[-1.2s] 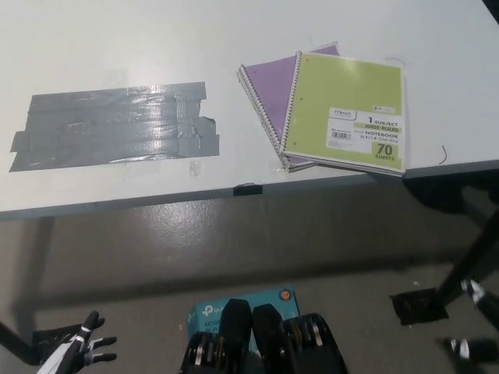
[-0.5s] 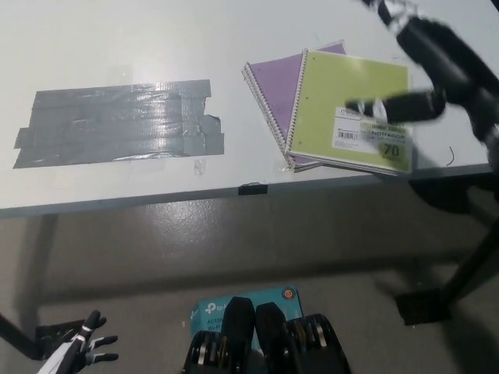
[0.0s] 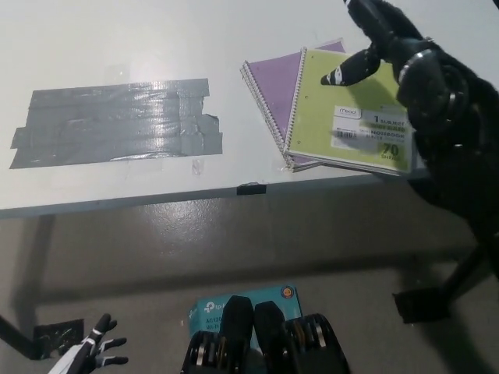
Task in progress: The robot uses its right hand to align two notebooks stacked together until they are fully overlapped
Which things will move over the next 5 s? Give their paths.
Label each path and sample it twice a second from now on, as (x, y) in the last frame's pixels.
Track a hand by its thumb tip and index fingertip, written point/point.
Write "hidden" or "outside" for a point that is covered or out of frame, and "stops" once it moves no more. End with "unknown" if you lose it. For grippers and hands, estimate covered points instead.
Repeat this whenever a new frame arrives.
green spiral notebook: (351, 108) (351, 108) (351, 108) (354, 108) (362, 109) (350, 111) (343, 110) (338, 109) (335, 108) (330, 105) (326, 102)
left robot hand: (108, 315)/(126, 340) (121, 319)/(137, 346) (131, 325)/(147, 354) (141, 330)/(154, 361) (152, 336)/(163, 367) (156, 335)/(166, 367) (155, 335)/(165, 368) (153, 335)/(165, 369) (156, 337)/(167, 370) (159, 336)/(171, 372) (162, 336)/(173, 371)
right robot hand: (321, 81)/(337, 0) (315, 109)/(334, 27) (320, 137)/(348, 64) (317, 142)/(345, 78) (320, 151)/(342, 108) (310, 155)/(322, 118) (316, 164)/(315, 128) (326, 175)/(313, 137) (325, 175)/(310, 138) (327, 170)/(309, 135) (327, 168)/(306, 133)

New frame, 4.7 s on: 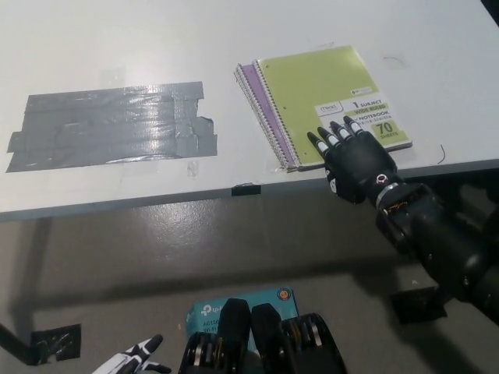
green spiral notebook: (328, 103) (324, 102) (319, 101) (318, 100) (318, 100) (315, 100) (314, 99) (315, 98) (320, 97) (323, 98) (316, 101)
left robot hand: (161, 336)/(172, 371) (163, 336)/(173, 371) (165, 338)/(174, 372) (165, 339)/(174, 372) (164, 345)/(171, 372) (165, 348)/(172, 372) (166, 350)/(172, 372) (164, 357)/(171, 372) (161, 364)/(168, 372) (159, 367)/(166, 372) (152, 362)/(160, 372)
right robot hand: (328, 168)/(308, 133) (326, 167)/(305, 133) (321, 166)/(299, 133) (320, 166)/(298, 132) (320, 166)/(298, 132) (316, 165)/(294, 132) (315, 165)/(292, 127) (320, 164)/(292, 105) (311, 100)/(287, 38) (344, 57)/(344, 0) (423, 209)/(435, 152)

